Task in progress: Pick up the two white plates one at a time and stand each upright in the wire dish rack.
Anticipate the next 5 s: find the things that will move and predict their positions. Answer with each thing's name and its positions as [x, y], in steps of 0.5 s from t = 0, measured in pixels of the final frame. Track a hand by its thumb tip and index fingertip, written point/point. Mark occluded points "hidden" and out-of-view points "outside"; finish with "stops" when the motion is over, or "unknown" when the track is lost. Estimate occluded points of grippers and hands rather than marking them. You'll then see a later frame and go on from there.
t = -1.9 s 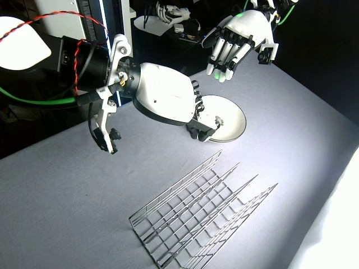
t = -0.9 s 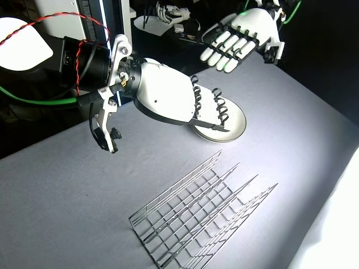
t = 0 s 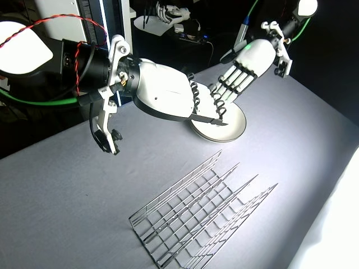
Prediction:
white plate: [218, 118] [218, 118] [218, 118] [218, 118] [217, 119] [211, 122] [209, 123] stops
left robot hand: [174, 97] [171, 98] [169, 101] [162, 107] [156, 126] [167, 135] [163, 138] [168, 140] [178, 145] [186, 145] [192, 141]
right robot hand: [221, 62]/[211, 94] [223, 72]/[214, 104] [227, 78]/[217, 106] [227, 79]/[217, 106] [225, 80]/[215, 107] [215, 86]/[209, 113] [211, 89]/[205, 117] stops

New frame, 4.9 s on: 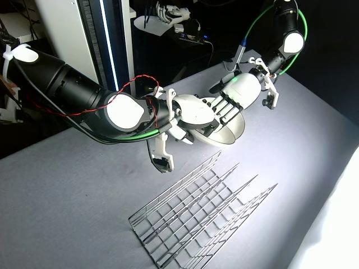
white plate: [208, 123] [206, 122] [209, 117] [215, 113] [229, 105] [242, 102] [249, 108] [249, 132] [243, 166] [211, 200] [192, 219]
left robot hand: [192, 142] [190, 136] [195, 126] [202, 116] [217, 102] [230, 95] [238, 99] [237, 121] [231, 154] [200, 191] [181, 203]
right robot hand: [210, 91]/[204, 118] [218, 86]/[212, 112] [233, 72]/[236, 101] [245, 64]/[254, 94] [252, 63]/[261, 96] [257, 64]/[264, 99] [259, 65]/[265, 100] [252, 68]/[257, 101] [240, 72]/[243, 101] [234, 75]/[236, 105] [225, 78]/[224, 109]

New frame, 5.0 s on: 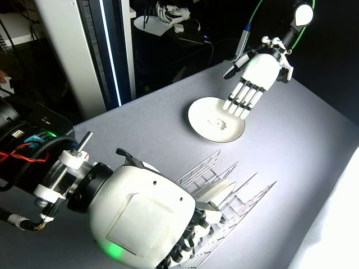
white plate: [217, 120] [217, 120] hidden [226, 117] [226, 117] [227, 117] [227, 117] [227, 117] [225, 118] [221, 116] [217, 112]
left robot hand: [181, 203] [186, 180] [186, 139] [173, 116] [173, 120] [181, 129] [191, 134] [205, 136] [212, 133] [207, 126] [203, 117]
right robot hand: [225, 78]/[224, 109] [224, 79]/[224, 110] [223, 81]/[224, 111] [221, 81]/[223, 111] [220, 81]/[223, 111] [220, 81]/[223, 111] [220, 81]/[223, 111] [222, 83]/[223, 111] [222, 83]/[223, 111] [229, 81]/[230, 110] [237, 78]/[241, 107]

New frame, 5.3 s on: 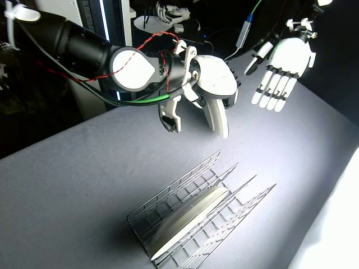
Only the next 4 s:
white plate: [215, 105] [221, 94] [231, 97] [233, 116] [227, 143] [207, 166] [199, 175] stops
left robot hand: [204, 107] [212, 92] [221, 89] [222, 108] [216, 134] [196, 156] [189, 159] [193, 130] [197, 106]
right robot hand: [246, 74]/[254, 103] [254, 74]/[263, 103] [254, 69]/[265, 98] [253, 69]/[263, 99] [254, 72]/[264, 101] [252, 73]/[261, 102] [249, 72]/[257, 101] [247, 72]/[255, 101] [244, 71]/[252, 100]

